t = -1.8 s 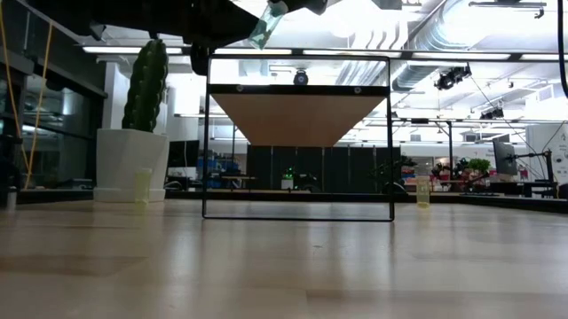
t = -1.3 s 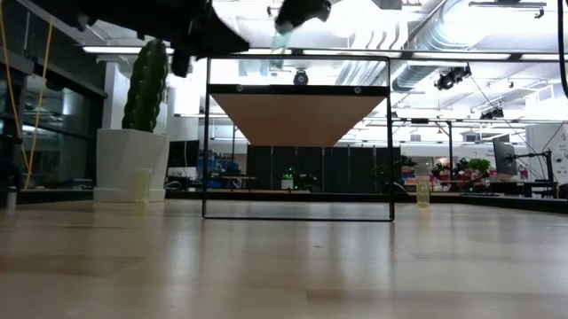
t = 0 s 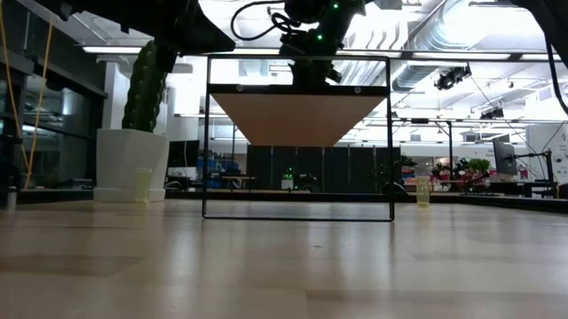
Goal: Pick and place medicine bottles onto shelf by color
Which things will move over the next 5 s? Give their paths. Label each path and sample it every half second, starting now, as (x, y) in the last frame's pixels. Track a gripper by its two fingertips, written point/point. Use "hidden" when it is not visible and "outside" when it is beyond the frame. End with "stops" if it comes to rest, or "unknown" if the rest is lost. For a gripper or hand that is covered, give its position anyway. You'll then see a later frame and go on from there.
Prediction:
robot's left gripper: (235, 46)/(235, 46) (235, 46)/(235, 46) (235, 46)/(235, 46) (235, 46)/(235, 46) (234, 51)/(234, 51) (203, 19)/(203, 19) outside stops
robot's right gripper: (291, 104)/(296, 105) (292, 104)/(298, 106) (291, 104)/(299, 106) (292, 104)/(300, 105) (297, 80)/(304, 82) (365, 64)/(366, 71) (382, 29)/(377, 42) (380, 36)/(376, 48) (377, 62)/(384, 70) (411, 123)/(425, 124) (414, 161)/(436, 164)

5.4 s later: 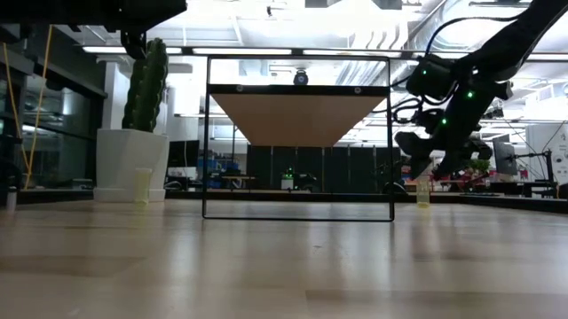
translucent amber medicine bottle: (423, 191) (423, 191) (418, 181) (371, 100) (313, 92) hidden hidden hidden hidden hidden hidden
robot's right gripper: (410, 179)/(432, 181) (414, 183)/(429, 184) (411, 171)/(419, 172) (366, 80)/(372, 84) (305, 82)/(311, 82) (296, 99)/(303, 100) (295, 103)/(302, 104) (293, 104)/(300, 105) (292, 104)/(303, 105) (298, 84)/(312, 86) (381, 77)/(388, 81)

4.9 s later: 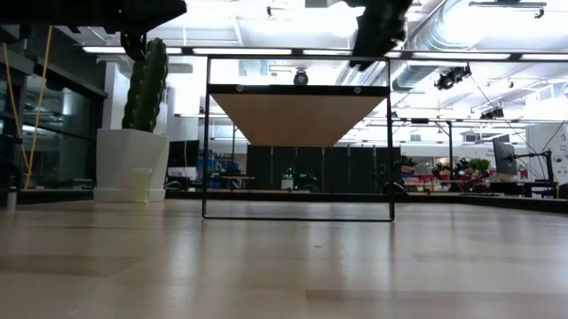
translucent yellow medicine bottle: (142, 186) (142, 186) (142, 186) (142, 186) (142, 186) (142, 186) (142, 186) (144, 184) (157, 155) (209, 70) (247, 84)
robot's left gripper: (186, 6)/(186, 6) (186, 8)/(186, 8) (186, 8)/(186, 7) (175, 84)/(181, 76) (143, 150)/(159, 147) (136, 167)/(156, 169) (140, 175)/(159, 177) (144, 176)/(154, 177) (160, 150)/(168, 151) (217, 56)/(224, 54) (270, 79)/(275, 79)
robot's right gripper: (351, 68)/(359, 72) (415, 63)/(410, 85) (389, 14)/(381, 35) stops

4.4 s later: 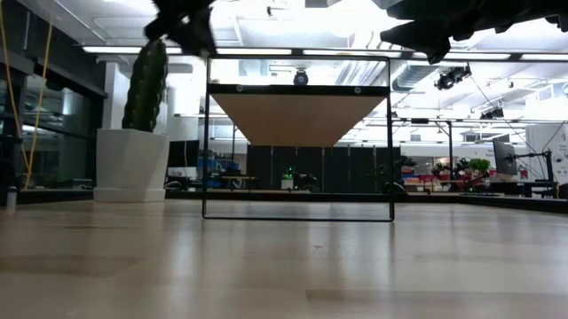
translucent yellow medicine bottle: (204, 68) (242, 82) (280, 96) hidden hidden hidden hidden hidden hidden hidden hidden
robot's left gripper: (210, 61)/(217, 59) (265, 76)/(270, 76) (283, 86)/(289, 86) (280, 95)/(286, 95) (280, 103)/(287, 102) (281, 102)/(289, 101) (277, 93)/(289, 91) (271, 26)/(285, 16) outside outside outside

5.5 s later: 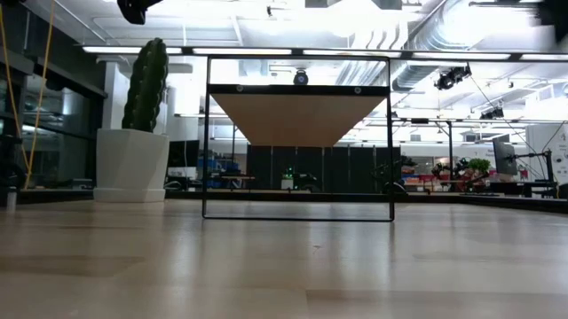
robot's right gripper: (560, 29)/(556, 56) outside outside outside outside outside outside outside outside outside outside

